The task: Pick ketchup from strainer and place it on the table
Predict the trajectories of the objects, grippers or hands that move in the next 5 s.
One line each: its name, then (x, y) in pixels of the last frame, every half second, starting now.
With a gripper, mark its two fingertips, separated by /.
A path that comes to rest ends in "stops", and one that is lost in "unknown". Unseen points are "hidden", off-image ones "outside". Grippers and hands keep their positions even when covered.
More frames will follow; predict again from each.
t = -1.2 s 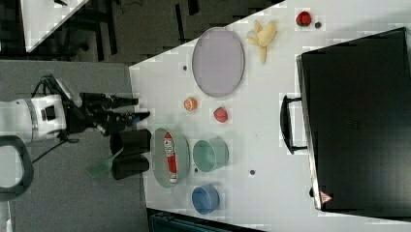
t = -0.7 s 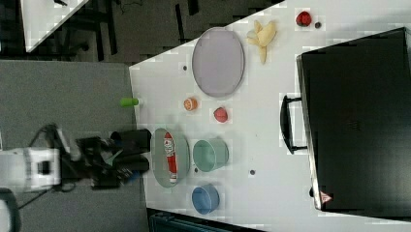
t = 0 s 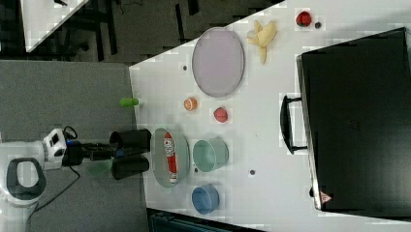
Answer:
red ketchup bottle: (170, 156) (170, 156) (170, 156) (170, 156) (168, 155) (165, 152) (147, 146) (132, 130) (187, 123) (229, 122) (248, 132)
black robot gripper: (144, 151)/(122, 154) (152, 150)/(136, 153) (160, 150)/(150, 153) (171, 155)/(166, 156) (175, 156)/(171, 157) (173, 153)/(169, 155) (156, 148)/(148, 150) (141, 133)/(129, 136) (194, 130)/(182, 131) (233, 132)/(223, 131) (250, 143)/(241, 140)

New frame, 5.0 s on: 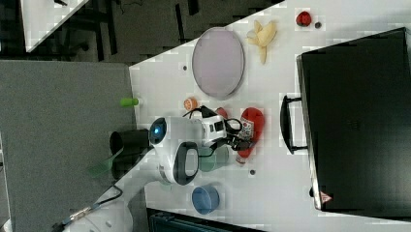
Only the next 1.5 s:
black robot gripper: (251, 144)/(243, 141) (242, 136)/(226, 135) (188, 134)/(175, 121) (137, 135)/(128, 108)

